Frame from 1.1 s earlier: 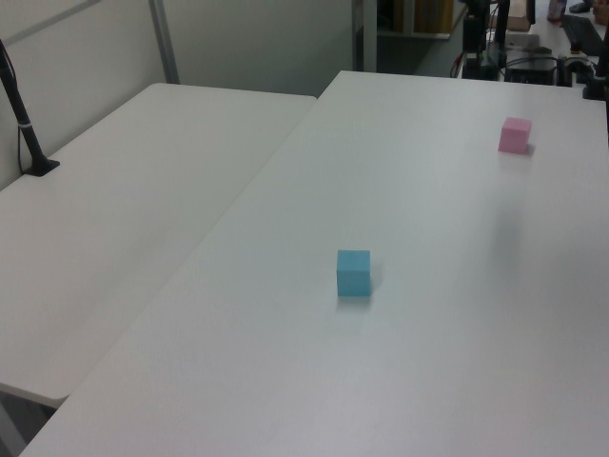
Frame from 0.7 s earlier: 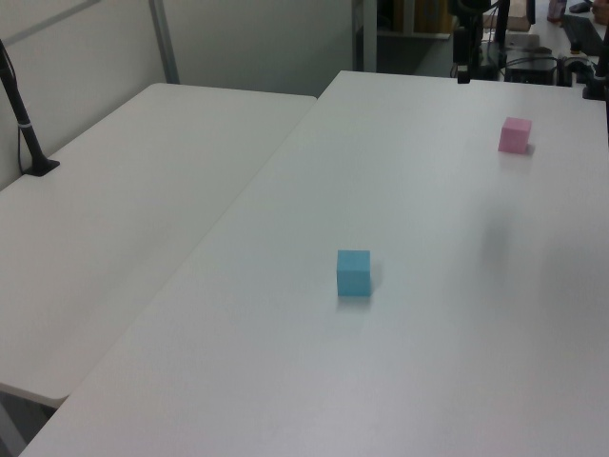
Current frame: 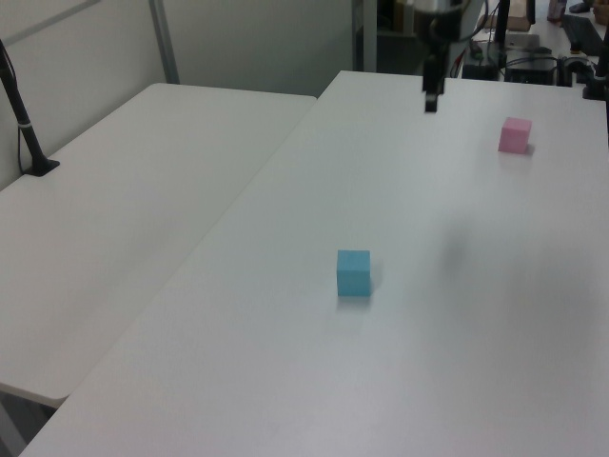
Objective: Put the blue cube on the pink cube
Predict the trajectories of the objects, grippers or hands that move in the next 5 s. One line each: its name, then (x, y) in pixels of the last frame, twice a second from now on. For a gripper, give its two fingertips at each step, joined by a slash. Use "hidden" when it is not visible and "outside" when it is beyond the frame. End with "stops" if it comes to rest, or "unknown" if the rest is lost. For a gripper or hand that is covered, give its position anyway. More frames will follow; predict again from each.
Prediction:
blue cube: (354, 273) (354, 273) (354, 273) (354, 273) (344, 265) (385, 145) (459, 110) (501, 106) (524, 104) (518, 107) (520, 109)
gripper: (440, 92)/(433, 108) (382, 188)/(379, 213) (368, 227)/(361, 255) (360, 254)/(353, 285) (351, 255)/(343, 273) (383, 144)/(374, 158) (464, 105)/(458, 117) (505, 100)/(500, 112) (528, 98)/(525, 109) (522, 100)/(517, 111) (525, 100)/(519, 115)

